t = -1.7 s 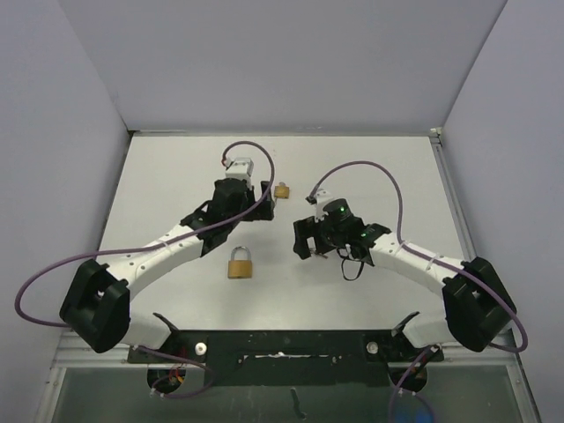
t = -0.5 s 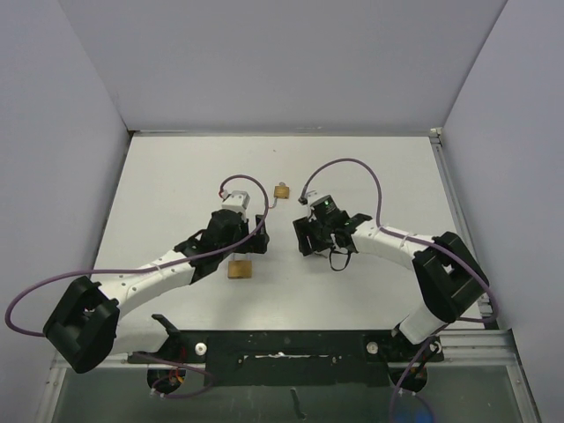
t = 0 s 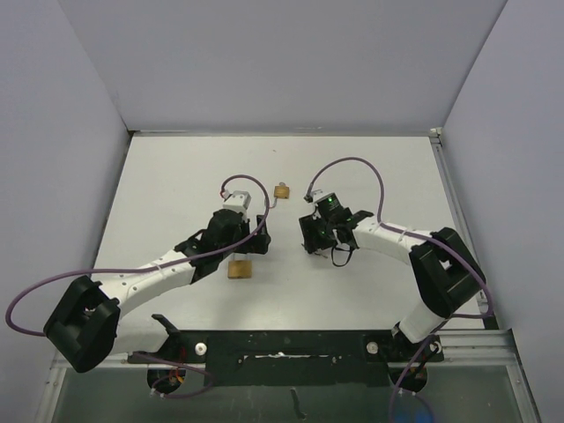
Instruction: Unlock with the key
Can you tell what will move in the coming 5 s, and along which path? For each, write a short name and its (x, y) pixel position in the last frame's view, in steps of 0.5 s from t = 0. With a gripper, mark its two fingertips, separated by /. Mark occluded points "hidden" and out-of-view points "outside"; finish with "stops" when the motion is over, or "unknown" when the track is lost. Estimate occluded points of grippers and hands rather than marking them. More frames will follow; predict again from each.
robot's left gripper: (241, 235)/(269, 238) (264, 240)/(288, 243) (283, 239)/(304, 242) (278, 236)/(300, 238) (272, 235)/(294, 237) (262, 235)/(285, 236) (257, 234)/(281, 234) (255, 234)/(278, 234) (255, 234)/(278, 235) (274, 234)/(296, 244) (291, 242)/(308, 258)
robot's right gripper: (306, 247)/(322, 242) (316, 243)/(331, 240) (319, 245)/(333, 242) (311, 253)/(325, 248) (306, 252)/(319, 246) (302, 249)/(314, 243) (302, 249)/(311, 243) (296, 253)/(304, 247) (296, 249)/(305, 243) (327, 222)/(339, 219) (333, 220)/(346, 217)

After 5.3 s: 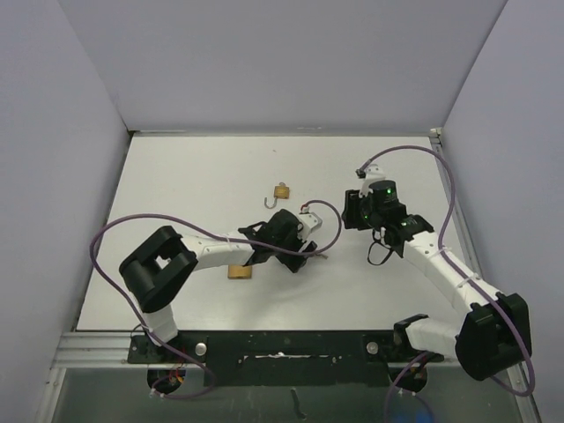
small silver keys: (315, 254) hidden hidden (313, 253) (313, 253) (313, 253) (312, 250) (312, 242) (317, 234) (323, 229) (322, 226)
robot's left gripper: (289, 247)/(304, 263) (297, 250)/(307, 263) (300, 252)/(305, 258) (302, 255)/(304, 257) (303, 256)/(304, 257) (301, 256)/(302, 257) (302, 250)/(303, 251) (305, 243)/(306, 245) (311, 237)/(312, 238) (318, 231)/(319, 232) (316, 228)/(318, 229)
robot's right gripper: (344, 216)/(357, 214) (354, 213)/(367, 212) (352, 213)/(366, 212) (352, 214)/(366, 213) (353, 214)/(366, 214) (354, 214)/(368, 214) (353, 213)/(366, 213) (340, 216)/(349, 218) (331, 218)/(338, 220) (324, 217)/(329, 219) (322, 217)/(326, 219)

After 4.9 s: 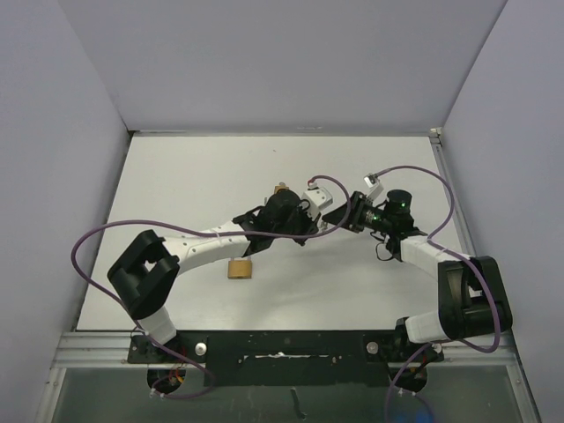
small silver keys: (323, 226) (322, 226) (321, 226) (320, 226) hidden hidden (334, 225) stops
robot's left gripper: (317, 229)/(318, 230) (317, 227)/(318, 229) (318, 227)/(319, 228) (319, 226)/(320, 227) (312, 220)/(323, 230) (271, 218)/(297, 234) (241, 242)/(271, 249) (220, 276)/(251, 273) (220, 281)/(250, 277) (226, 275)/(256, 273) (239, 270)/(269, 269)
robot's right gripper: (323, 218)/(327, 219) (321, 218)/(325, 219) (320, 219)/(323, 220) (320, 218)/(322, 219) (320, 218)/(322, 218) (327, 220)/(328, 221) (334, 216)/(336, 217) stops

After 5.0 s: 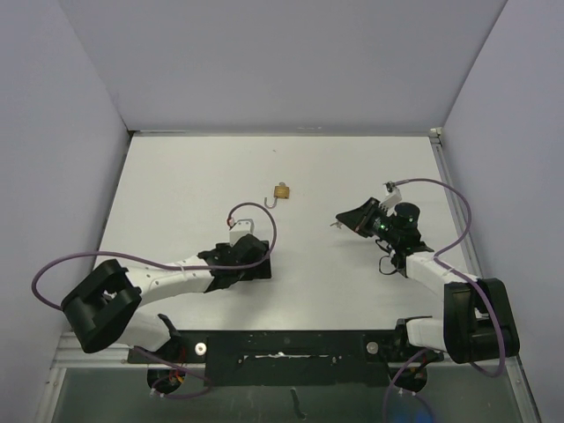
robot's left gripper: (238, 270)/(268, 269) (251, 270)/(281, 271) (258, 268)/(288, 268) (263, 265)/(292, 267) (274, 240)/(302, 252) (254, 237)/(278, 253) (250, 241)/(273, 257) (247, 244)/(270, 260) (247, 246)/(270, 262) (250, 247)/(274, 261) (252, 253)/(277, 267)

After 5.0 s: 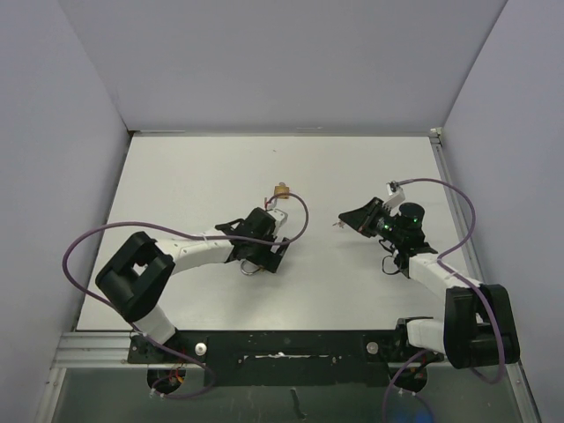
large brass padlock: (255, 262) (258, 264) (258, 264) (258, 264) (276, 251) (291, 249) (292, 249) stops
small silver keys: (339, 223) (339, 223) (339, 223) (339, 223) (341, 223) (326, 232) (317, 235) (314, 235) (310, 236) stops
robot's left gripper: (252, 253)/(277, 267) (251, 257)/(277, 270) (251, 257)/(271, 267) (253, 257)/(271, 267) (271, 245)/(286, 258) (285, 238)/(296, 255) stops
robot's right gripper: (341, 215)/(342, 216) (341, 215)/(342, 216) (341, 215)/(342, 216) (341, 215)/(342, 216) (342, 215)/(343, 216) (325, 225)/(327, 225) (318, 227)/(320, 227) (314, 228)/(316, 228) (309, 228)/(311, 228) stops

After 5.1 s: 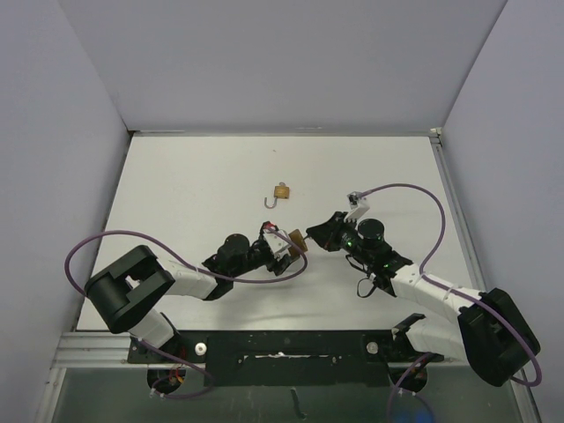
small silver keys: (308, 236) (308, 235) (308, 233) (309, 234) (309, 234) (308, 235) (307, 237) (307, 244) (308, 246) stops
robot's right gripper: (308, 230)/(309, 230) (307, 228)/(309, 228) (308, 226)/(310, 227) (308, 230)/(310, 230) (308, 229)/(310, 229) (307, 229)/(313, 229) (320, 217)/(340, 218) (316, 229)/(344, 220) (310, 238)/(338, 227) stops

